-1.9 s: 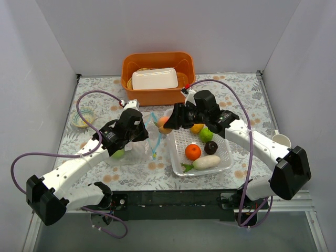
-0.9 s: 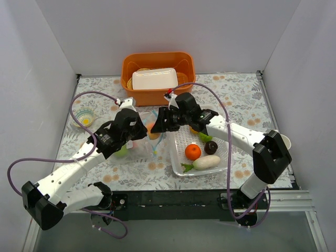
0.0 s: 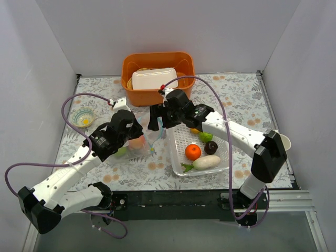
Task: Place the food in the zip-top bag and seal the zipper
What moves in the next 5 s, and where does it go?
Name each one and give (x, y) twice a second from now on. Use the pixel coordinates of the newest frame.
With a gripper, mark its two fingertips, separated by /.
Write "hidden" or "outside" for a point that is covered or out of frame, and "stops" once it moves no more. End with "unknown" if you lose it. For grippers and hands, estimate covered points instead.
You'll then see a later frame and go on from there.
yellow lemon: (196, 127) hidden hidden (196, 127) (196, 127) (193, 128) (191, 127) (191, 126) (190, 126) stops
robot's left gripper: (140, 127)/(141, 126) (143, 128)/(144, 127) (144, 128)/(145, 128) (145, 129)/(146, 128) (145, 128)/(146, 128) (144, 130)/(145, 130) stops
robot's right gripper: (149, 127)/(164, 123) (174, 131)/(191, 128) (186, 142)/(203, 140) (190, 123)/(206, 122) (191, 124)/(205, 124) (189, 126)/(201, 125) (186, 128)/(198, 126) (190, 123)/(202, 122) (187, 125)/(197, 124) (184, 123)/(196, 123) (183, 125)/(195, 124)

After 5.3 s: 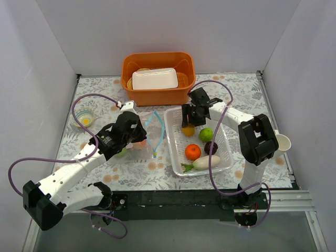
clear zip-top bag: (138, 138) (138, 138) (138, 138) (138, 138) (138, 138) (138, 138) (138, 138) (138, 138) (138, 138) (136, 135) (133, 132)
yellow lemon: (188, 129) (184, 124) (174, 125) (162, 128) (154, 130) (150, 132) (149, 133) (149, 133) (149, 133) (146, 128) (141, 123)
robot's left gripper: (144, 132)/(145, 132) (144, 132)/(145, 132) (145, 132)/(146, 132) (145, 132)/(146, 132) (144, 131)/(145, 130) (141, 128)/(142, 127) (141, 127)/(142, 127) (140, 127)/(141, 127) (140, 127)/(141, 127) (139, 127)/(140, 127) (132, 122)/(133, 122)
robot's right gripper: (183, 126)/(194, 125) (181, 119)/(191, 119) (168, 122)/(178, 122) (156, 125)/(166, 124) (147, 129)/(156, 127) (143, 127)/(155, 124) (159, 118)/(173, 117) (161, 131)/(169, 131) (157, 137)/(165, 138) (157, 138)/(162, 138) (144, 114)/(144, 114)

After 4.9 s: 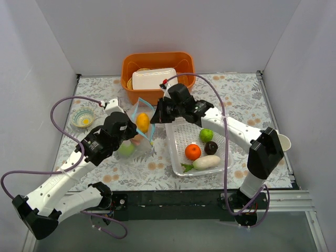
clear zip-top bag: (134, 132) (126, 133) (119, 134) (123, 136) (122, 132) (123, 125) (129, 125) (117, 122) (117, 127) (121, 131) (125, 132)
peach: (136, 139) (129, 141) (123, 142) (123, 140) (123, 133) (130, 123) (136, 121) (123, 119) (121, 123) (125, 128) (127, 128)
yellow lemon: (143, 122) (128, 131) (117, 139) (120, 141) (119, 135) (122, 124) (128, 122) (113, 121) (112, 126) (118, 132) (121, 134)
light green pear: (126, 149) (120, 152) (116, 155) (115, 156) (113, 150) (115, 138) (120, 133) (110, 136) (108, 140) (111, 143) (114, 144)
robot's left gripper: (134, 125)/(135, 125) (110, 115)/(111, 115) (107, 120)/(108, 119) (120, 120)/(121, 120) (119, 114)/(120, 113) (115, 107)/(115, 106) (122, 113)/(123, 113) (111, 108)/(112, 108) (104, 107)/(105, 107) (118, 116)/(119, 115) (125, 117)/(126, 117)
robot's right gripper: (151, 122)/(151, 122) (126, 121)/(126, 121) (135, 127)/(135, 127) (141, 135)/(141, 135) (143, 137)/(143, 137) (136, 129)/(136, 129) (144, 136)/(144, 136) (132, 123)/(132, 123) (128, 127)/(128, 127) (142, 138)/(142, 138) (147, 137)/(157, 134)

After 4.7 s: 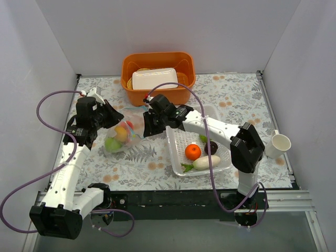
orange tangerine: (193, 152) (193, 152) (193, 152) (193, 152) (191, 152) (187, 141) (178, 131) (172, 127) (160, 124) (146, 127) (138, 126)
robot's left gripper: (122, 115)/(123, 115) (127, 119)/(128, 119) (129, 120)/(130, 120) (129, 121)/(130, 121) stops
robot's right gripper: (144, 136)/(147, 135) (157, 132)/(169, 129) (188, 145)/(204, 144) (187, 148)/(203, 148) (186, 150)/(197, 150) (181, 138)/(193, 138) (172, 126)/(184, 125) (167, 126)/(178, 126) (161, 123)/(171, 123) (140, 127)/(150, 126) (133, 123)/(145, 121)

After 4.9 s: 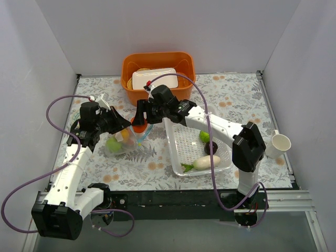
orange tangerine: (139, 124) (135, 135) stops
bumpy green fruit: (206, 135) (206, 135) (206, 135) (206, 135) (205, 135) (200, 131) (174, 121) (151, 126) (138, 125) (137, 132) (133, 140)
robot's right gripper: (133, 124)/(144, 122) (148, 120)/(164, 117) (198, 132)/(215, 134) (200, 133)/(215, 134) (200, 134)/(212, 134) (197, 131)/(208, 131) (173, 119)/(182, 120) (146, 124)/(155, 124) (135, 122)/(144, 121) (133, 126)/(146, 124) (169, 121)/(186, 120)

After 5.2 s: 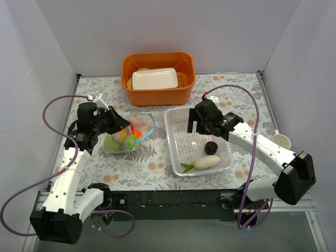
dark purple fruit: (211, 148) (211, 148) (211, 147) (209, 146) (207, 144) (195, 138) (171, 130) (158, 130) (149, 130) (143, 132) (143, 133)
robot's right gripper: (190, 129)/(207, 131) (206, 141)/(223, 144) (205, 146)/(221, 148) (205, 146)/(216, 148) (202, 144)/(213, 145) (194, 139)/(205, 140) (166, 130)/(176, 130) (153, 131)/(163, 130) (146, 127)/(155, 127) (136, 129)/(145, 128) (138, 126)/(153, 123)

